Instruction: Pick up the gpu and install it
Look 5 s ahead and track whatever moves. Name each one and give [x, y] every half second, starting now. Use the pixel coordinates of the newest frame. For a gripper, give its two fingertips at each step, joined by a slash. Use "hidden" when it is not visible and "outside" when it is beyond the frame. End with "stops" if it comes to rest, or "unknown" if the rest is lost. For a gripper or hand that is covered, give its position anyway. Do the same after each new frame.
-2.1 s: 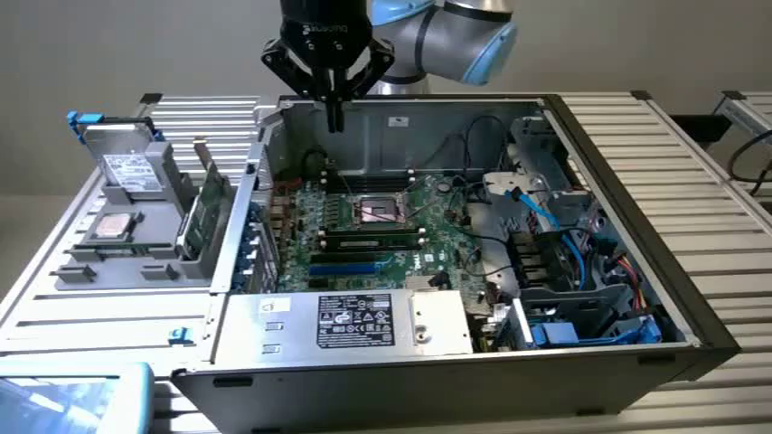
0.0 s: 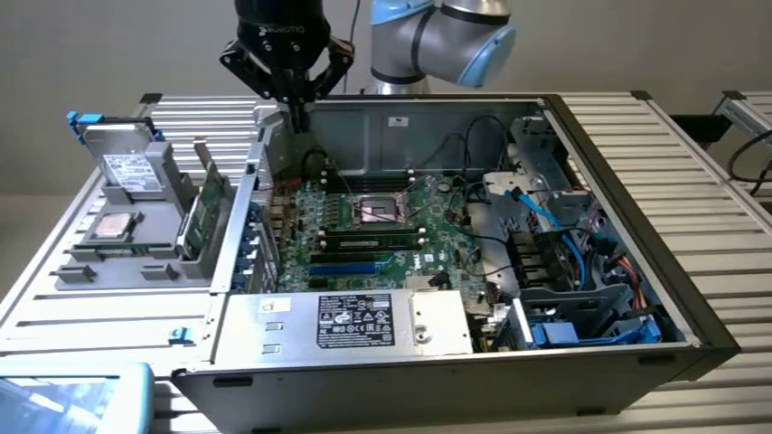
gripper: [304, 127]/[302, 127] [284, 129]/[282, 129] [264, 133]/[263, 133] [246, 137]/[244, 137] [228, 141]/[226, 141] [210, 144]/[208, 144] [191, 146]/[189, 146] [172, 148]/[171, 148] [162, 149]/[160, 149] stops

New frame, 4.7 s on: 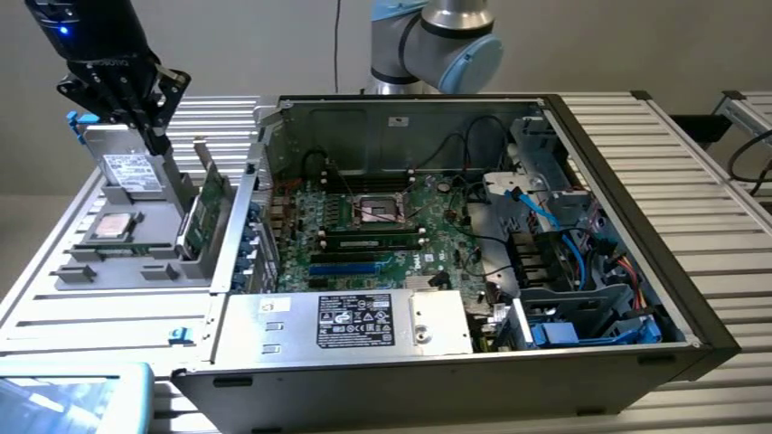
gripper: [161, 149]/[160, 149] [162, 149]/[160, 149] [166, 149]/[156, 149] [175, 149]/[146, 149] [180, 153]/[146, 153] [180, 159]/[147, 159] [179, 164]/[147, 164] [178, 166]/[146, 166] [180, 171]/[148, 171] [183, 176]/[152, 176] [185, 180]/[154, 180]

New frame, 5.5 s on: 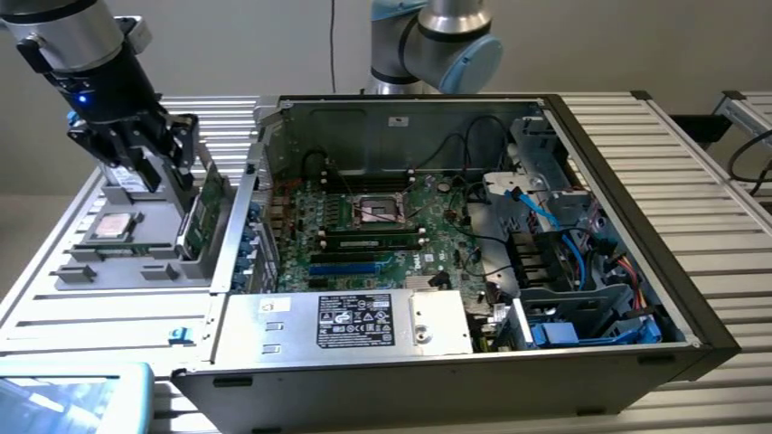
gripper: [187, 184]/[157, 185] [191, 186]/[161, 187] [194, 190]/[165, 191] [196, 195]/[167, 196] [201, 200]/[172, 200] [204, 205]/[175, 205] [207, 208]/[179, 209] [208, 210]/[180, 211] [210, 213]/[182, 214] stops

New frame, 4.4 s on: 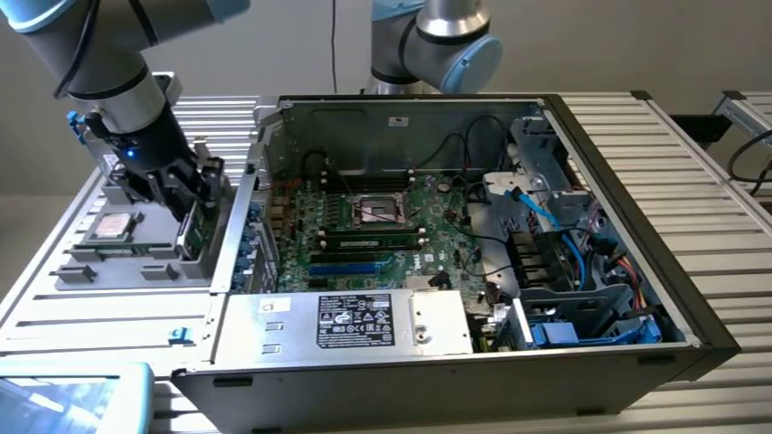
green graphics card: [201, 210] [201, 210] [201, 210] [201, 210] [200, 209] [196, 203] [190, 194] [185, 183] [179, 172] [173, 160] [166, 149]
gripper: [211, 215]/[184, 215] [212, 216]/[184, 217] [211, 217]/[186, 218] [205, 218]/[193, 218] [205, 218]/[193, 218] [202, 210]/[189, 210] [197, 199]/[183, 199] [191, 187]/[178, 187] [185, 175]/[171, 175] [178, 162]/[164, 162] [172, 153]/[157, 153]

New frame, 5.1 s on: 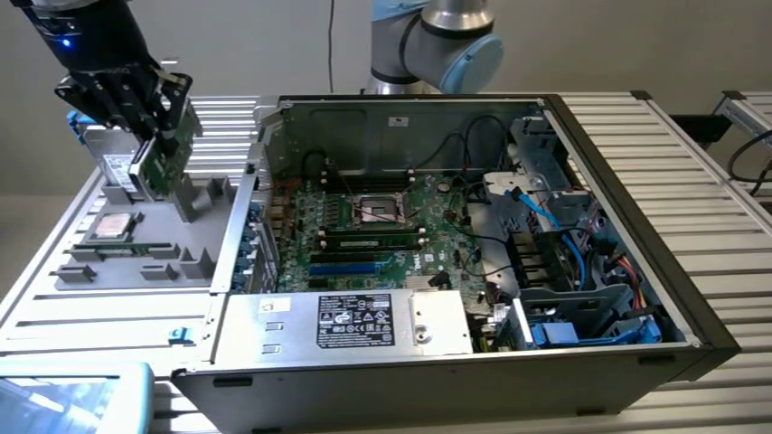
green graphics card: [165, 147] [161, 132] [158, 116] [156, 103] [163, 94] [176, 89] [193, 86] [213, 86] [234, 86] [254, 88] [274, 90]
gripper: [170, 151]/[155, 151] [165, 137]/[149, 137] [163, 120]/[147, 120] [162, 104]/[145, 103] [167, 95]/[150, 94] [183, 87]/[165, 87] [200, 82]/[183, 82] [220, 82]/[203, 81] [242, 81]/[224, 80] [263, 81]/[245, 80] [284, 81]/[267, 80]

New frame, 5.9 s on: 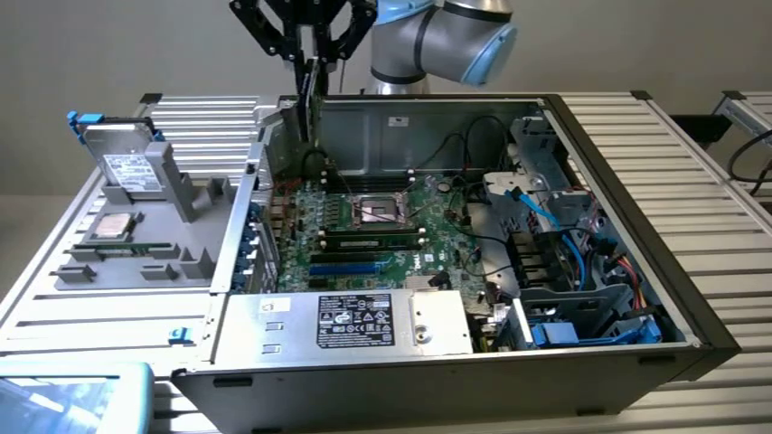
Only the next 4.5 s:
green graphics card: [310, 94] [329, 101] [349, 105] [370, 108] [375, 115] [380, 121] [384, 123] stops
gripper: [321, 89]/[304, 88] [339, 95]/[322, 94] [358, 97]/[341, 96] [376, 103]/[359, 102] [382, 112]/[365, 111] [385, 115]/[369, 115] [392, 118]/[376, 117] stops

